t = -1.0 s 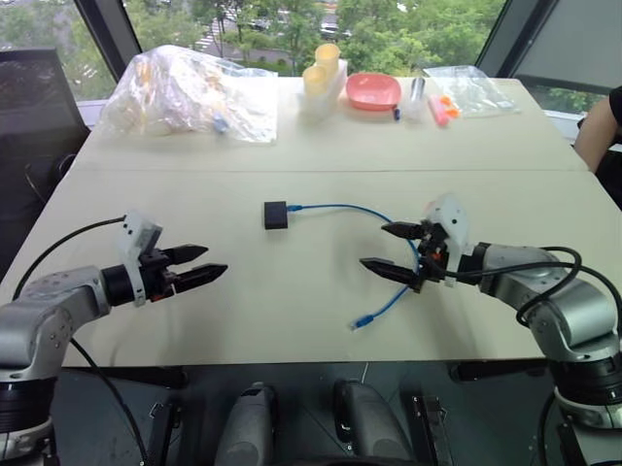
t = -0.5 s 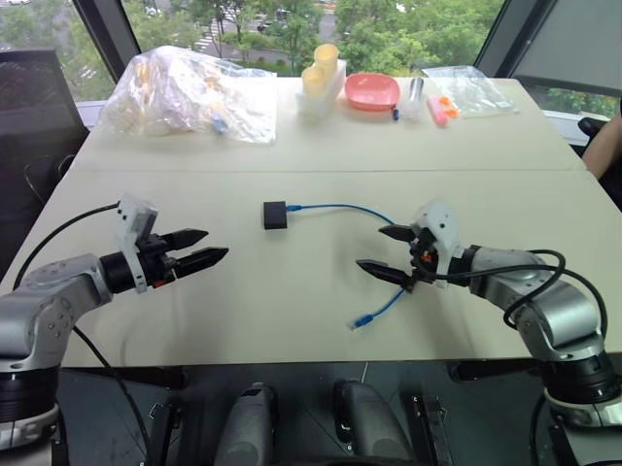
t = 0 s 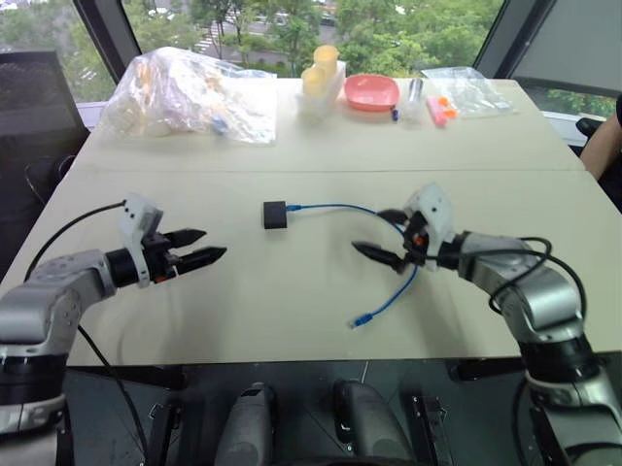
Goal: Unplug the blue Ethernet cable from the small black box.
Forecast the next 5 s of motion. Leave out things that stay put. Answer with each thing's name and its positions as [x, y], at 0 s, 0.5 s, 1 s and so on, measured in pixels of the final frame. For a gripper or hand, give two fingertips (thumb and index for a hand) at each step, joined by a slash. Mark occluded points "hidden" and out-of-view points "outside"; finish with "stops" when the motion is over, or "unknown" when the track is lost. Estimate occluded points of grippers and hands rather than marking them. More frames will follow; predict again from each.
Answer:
small black box: [276, 215] [268, 217] [258, 217] [269, 193] [259, 162] [256, 152] [263, 151] [262, 141] [266, 145] [269, 147] [272, 149]
blue Ethernet cable: [404, 238] [400, 237] [391, 243] [394, 236] [391, 208] [391, 200] [400, 199] [418, 189] [395, 196] [390, 201] [395, 206]
left gripper: [227, 249]/[207, 232] [195, 248]/[183, 225] [150, 238]/[125, 220] [160, 188]/[137, 175] [204, 159]/[187, 150] [244, 154]/[234, 146] [269, 153]/[263, 149] [268, 145]/[261, 138] [274, 148]/[266, 141] [277, 150]/[269, 143] [279, 152]/[272, 146]
right gripper: [351, 243]/[375, 214] [283, 220]/[299, 192] [290, 219]/[293, 216] [300, 183]/[302, 181] [295, 146]/[298, 144] [295, 134]/[298, 131] [307, 140]/[310, 135] [318, 126]/[330, 109] [291, 134]/[300, 124] [288, 134]/[292, 130] [294, 137]/[296, 133]
human hand on the left: outside [609, 199]/[602, 205] [600, 185]/[591, 197] [604, 183]/[595, 195] [573, 155]/[563, 165] [497, 94]/[486, 99] [468, 69]/[457, 71] outside outside outside [453, 68]/[440, 70]
human hand on the right: outside [613, 200]/[613, 207] [602, 195]/[600, 203] [606, 195]/[604, 203] [605, 197]/[605, 204] outside outside outside outside outside outside

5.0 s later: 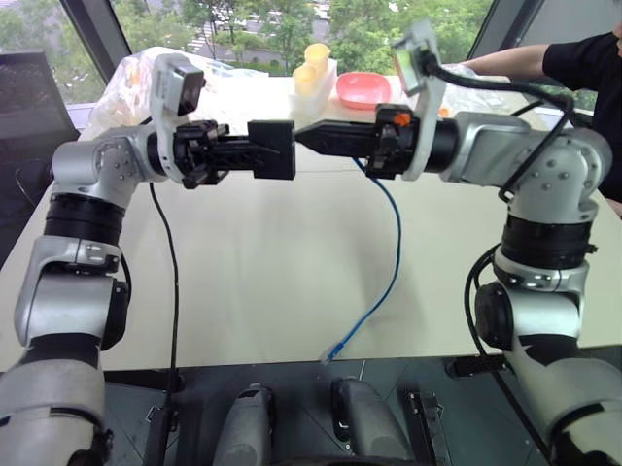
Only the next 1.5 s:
small black box: [272, 149] [255, 132] [302, 180] [310, 205]
blue Ethernet cable: [395, 206] [421, 228] [446, 286] [453, 289]
left gripper: [279, 152]/[272, 146] [262, 136]/[256, 130] [307, 184]/[302, 177] [319, 209]/[306, 191]
right gripper: [294, 137]/[296, 133] [325, 150]/[328, 148] [367, 191]/[374, 191] [363, 181]/[399, 170]
human hand on the left: [453, 68]/[440, 70] [444, 66]/[431, 68] [439, 63]/[427, 65] [448, 66]/[434, 68]

